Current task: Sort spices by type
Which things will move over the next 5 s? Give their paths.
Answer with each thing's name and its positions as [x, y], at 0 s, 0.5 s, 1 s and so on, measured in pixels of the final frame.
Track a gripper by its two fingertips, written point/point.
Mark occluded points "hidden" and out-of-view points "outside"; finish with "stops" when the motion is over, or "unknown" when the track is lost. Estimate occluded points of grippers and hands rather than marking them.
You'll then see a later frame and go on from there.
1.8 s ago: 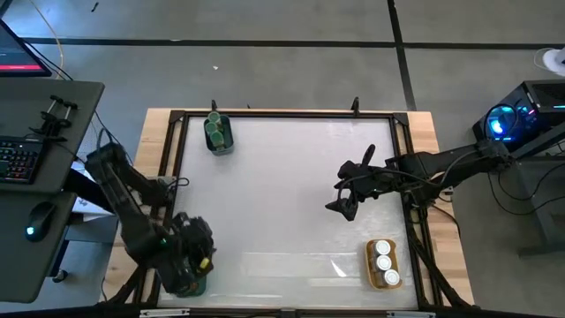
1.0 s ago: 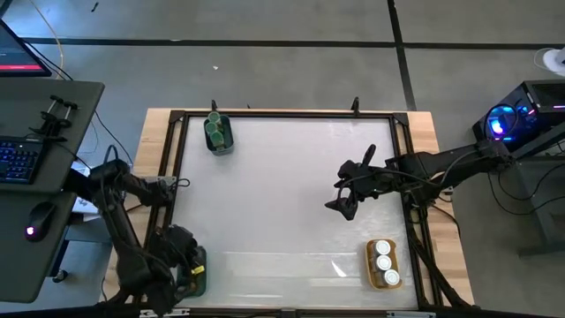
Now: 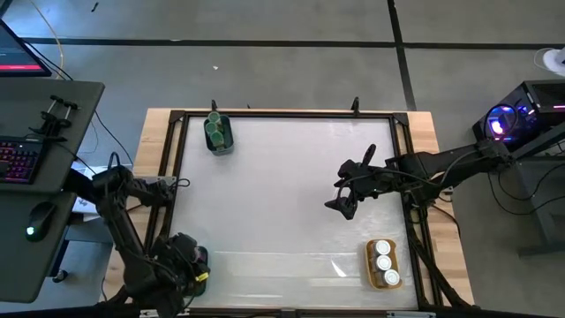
robot's left gripper: [189, 245]/[204, 255] [188, 234]/[203, 247] [212, 284]/[211, 286] [209, 269]/[209, 269] [204, 280]/[204, 280] [203, 276]/[203, 276] [198, 274]/[198, 274] [212, 274]/[212, 274] [232, 224]/[232, 224] [221, 174]/[221, 174] [246, 140]/[246, 140]
robot's right gripper: [325, 204]/[334, 186] [325, 204]/[334, 186] [325, 205]/[334, 186] [325, 204]/[334, 186] [325, 204]/[333, 185] [325, 204]/[333, 185] [325, 204]/[333, 185] [325, 204]/[333, 185] [322, 205]/[328, 186] [309, 192]/[315, 175] [312, 168]/[320, 153]

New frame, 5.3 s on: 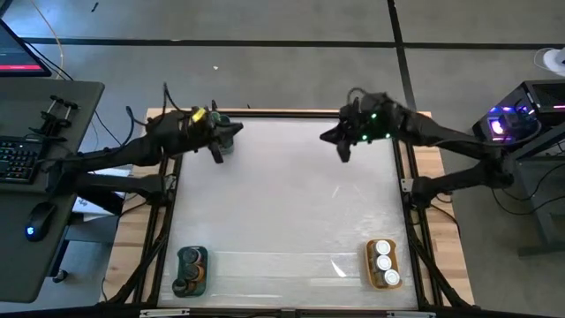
robot's left gripper: [243, 124]/[243, 124] [232, 150]/[232, 150] [218, 156]/[218, 156] stops
robot's right gripper: [319, 139]/[319, 138] [342, 119]/[342, 119] [342, 123]/[342, 123] [360, 146]/[360, 146] [343, 147]/[343, 147] [349, 169]/[349, 169] [355, 175]/[355, 175] [355, 171]/[355, 171] [355, 170]/[355, 170] [356, 188]/[356, 188] [356, 189]/[356, 189]

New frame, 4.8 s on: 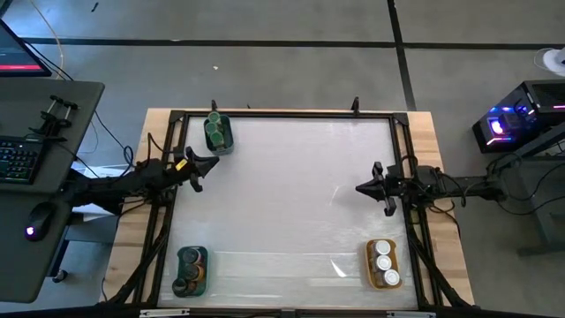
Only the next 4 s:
robot's left gripper: [219, 159]/[219, 159] [219, 160]/[219, 160] [219, 160]/[219, 160] [225, 177]/[225, 177] stops

